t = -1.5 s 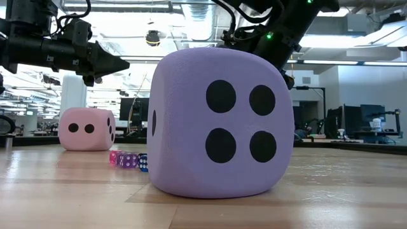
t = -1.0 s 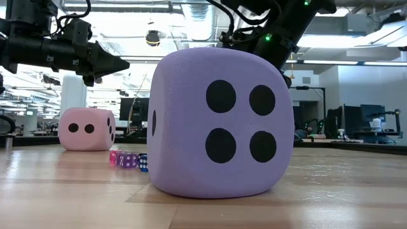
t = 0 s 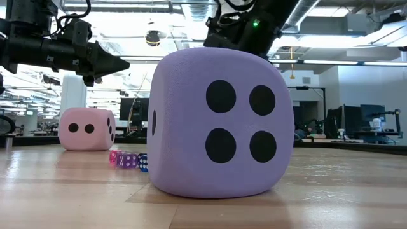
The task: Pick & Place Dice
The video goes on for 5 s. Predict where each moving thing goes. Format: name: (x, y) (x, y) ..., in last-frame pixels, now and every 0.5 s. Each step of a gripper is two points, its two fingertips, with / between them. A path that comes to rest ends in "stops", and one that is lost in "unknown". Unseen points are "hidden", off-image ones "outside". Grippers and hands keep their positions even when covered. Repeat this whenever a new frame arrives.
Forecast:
robot's right gripper: (216, 97)/(228, 96) (234, 104)/(239, 102) (239, 86)/(241, 88) (244, 84)/(243, 86) (237, 111)/(236, 107) (233, 94)/(233, 92) (235, 108)/(232, 102) (233, 110)/(230, 101) (238, 125)/(235, 116) (233, 121)/(233, 120) (225, 105)/(225, 105)

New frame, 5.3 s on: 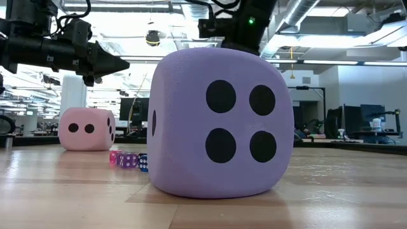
robot's right gripper: (225, 90)/(225, 90) (223, 67)/(223, 67) (227, 80)/(227, 80) (224, 82)/(224, 82) (223, 88)/(223, 88) (226, 104)/(226, 104) (230, 109)/(230, 108) (231, 110)/(229, 106) (220, 107)/(220, 105) (210, 107)/(210, 107) (214, 121)/(214, 121)

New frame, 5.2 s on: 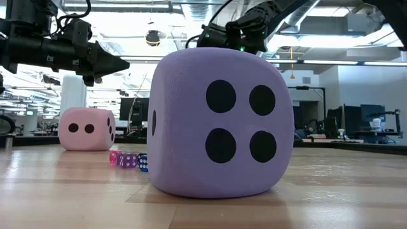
robot's left gripper: (130, 65)/(130, 65) (130, 65)/(130, 65) (130, 63)/(130, 63) (131, 66)/(131, 66) (133, 57)/(133, 57) (133, 56)/(133, 56) (132, 46)/(132, 45) (132, 47)/(132, 47) (133, 48)/(133, 47) (136, 61)/(136, 61) (138, 77)/(138, 77)
robot's right gripper: (219, 119)/(219, 119) (204, 94)/(204, 94) (219, 47)/(219, 47) (257, 36)/(257, 36) (283, 40)/(283, 40) (298, 53)/(298, 53) (315, 53)/(315, 53) (314, 50)/(314, 50) (307, 64)/(307, 64) stops

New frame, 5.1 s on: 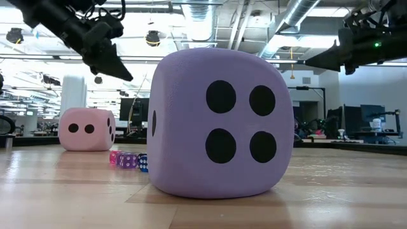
robot's left gripper: (133, 79)/(133, 79) (115, 86)/(115, 86) (107, 97)/(107, 96) (110, 98)/(108, 96) (113, 97)/(110, 95) (135, 87)/(136, 80) (144, 80)/(147, 69) (146, 78)/(150, 67) (146, 78)/(149, 67) (146, 79)/(150, 66) (131, 91)/(135, 83)

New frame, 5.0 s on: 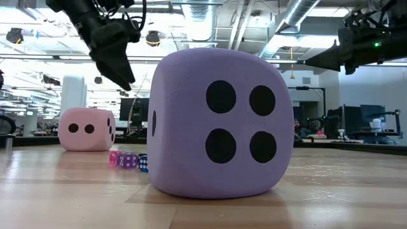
large pink foam die: (87, 129) (87, 129) (87, 129) (87, 129) (88, 129) (86, 129) (85, 129) (85, 129) (81, 129) (100, 118) (126, 105)
robot's left gripper: (131, 91)/(135, 83) (124, 95)/(127, 90) (112, 99)/(109, 98) (107, 110)/(101, 109) (110, 112)/(104, 109) (110, 110)/(104, 108) (106, 111)/(100, 104) (103, 115)/(97, 110) (100, 125)/(94, 123) (105, 115)/(99, 111) (136, 99)/(137, 92)

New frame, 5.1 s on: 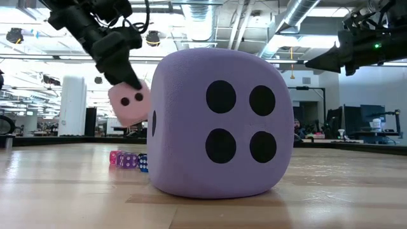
large pink foam die: (132, 102) (148, 92) (163, 81) (172, 76) hidden hidden hidden hidden hidden hidden hidden
robot's left gripper: (141, 96)/(142, 88) (156, 82)/(164, 73) (163, 68)/(171, 62) (168, 71)/(177, 64) (182, 85)/(191, 76) (189, 101)/(198, 94) (194, 101)/(202, 94) (195, 100)/(202, 95) (194, 102)/(201, 96) (194, 102)/(201, 96) (197, 100)/(203, 95)
robot's right gripper: (306, 65)/(306, 65) (306, 65)/(306, 65) (306, 65)/(306, 65) (306, 62)/(306, 62) (305, 58)/(305, 58) (302, 48)/(302, 48) (269, 52)/(269, 52) (231, 71)/(231, 71) (205, 74)/(205, 74) (192, 81)/(192, 81) (194, 86)/(194, 86)

